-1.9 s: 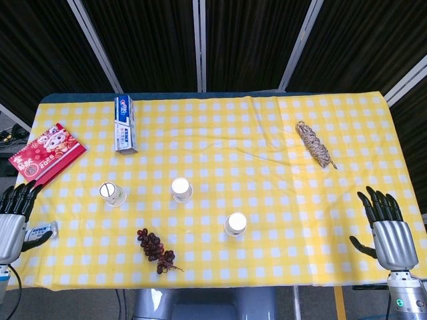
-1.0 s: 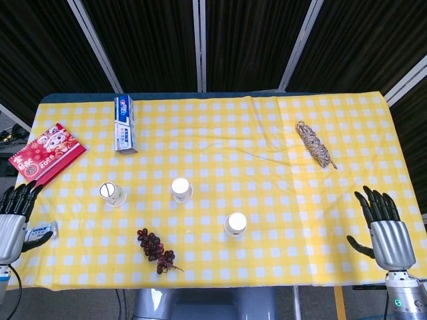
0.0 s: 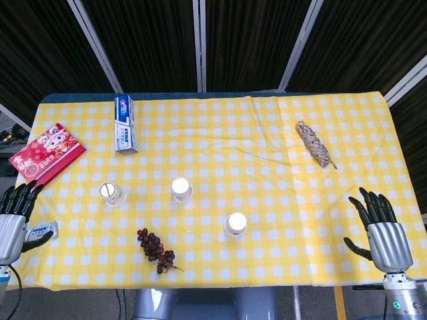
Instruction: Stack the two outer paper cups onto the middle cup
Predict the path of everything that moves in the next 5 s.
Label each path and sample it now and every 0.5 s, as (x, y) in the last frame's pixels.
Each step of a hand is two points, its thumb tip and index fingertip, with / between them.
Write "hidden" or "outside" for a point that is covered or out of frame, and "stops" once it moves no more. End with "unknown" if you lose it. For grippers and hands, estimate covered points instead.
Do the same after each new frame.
paper cup with black line: (113, 194) (113, 194) (113, 194) (113, 194) (114, 193) (121, 183) (149, 169) (175, 178) (180, 181) (181, 186) (181, 188)
left robot hand: (53, 232)/(43, 185) (66, 217)/(67, 181) (86, 206)/(93, 171) (100, 203)/(107, 175) (107, 199)/(113, 178) (115, 190)/(122, 171) (141, 177)/(149, 157) (168, 185)/(178, 166) (173, 188)/(183, 170) (174, 192)/(188, 164) (162, 194)/(177, 157)
right robot hand: (344, 238)/(349, 197) (346, 237)/(352, 197) (349, 236)/(356, 195) (351, 235)/(359, 194) (353, 234)/(362, 194) (356, 233)/(366, 192) (360, 231)/(372, 191) (364, 230)/(377, 190) stops

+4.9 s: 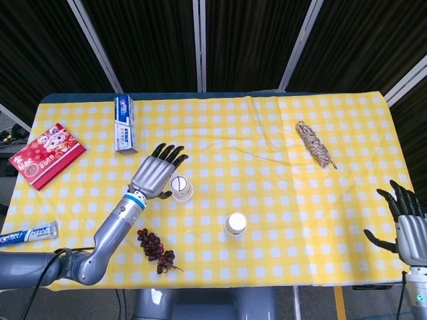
white paper cup: (236, 224) (236, 224) (236, 224) (236, 224) (236, 224) (236, 224) (236, 224) (235, 222) (227, 209) (208, 185) (188, 185)
left robot hand: (171, 193)/(187, 157) (127, 199)/(135, 156) (62, 238)/(56, 191) (53, 241)/(45, 193) (54, 239)/(45, 191) (55, 239)/(47, 191) (55, 239)/(47, 191) (56, 239)/(47, 191) (56, 238)/(47, 190) (52, 236)/(41, 188) (52, 236)/(42, 189)
right robot hand: (364, 230)/(377, 190) (361, 232)/(372, 191) (340, 232)/(346, 191) (275, 228)/(268, 191) (225, 236)/(214, 203) (234, 235)/(223, 203) (235, 233)/(228, 209) (235, 230)/(230, 212) (229, 219)/(223, 199) (210, 196)/(204, 176) (191, 196)/(185, 176)

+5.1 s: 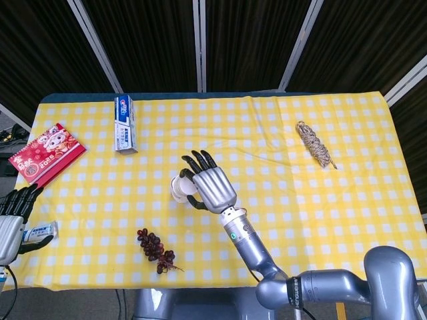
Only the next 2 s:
white paper cup: (184, 186) (177, 184) (176, 184) (181, 187) (181, 187)
right robot hand: (187, 196)/(181, 177) (179, 195)/(171, 176) (176, 193)/(168, 172) (195, 190)/(184, 158) (242, 193)/(236, 157)

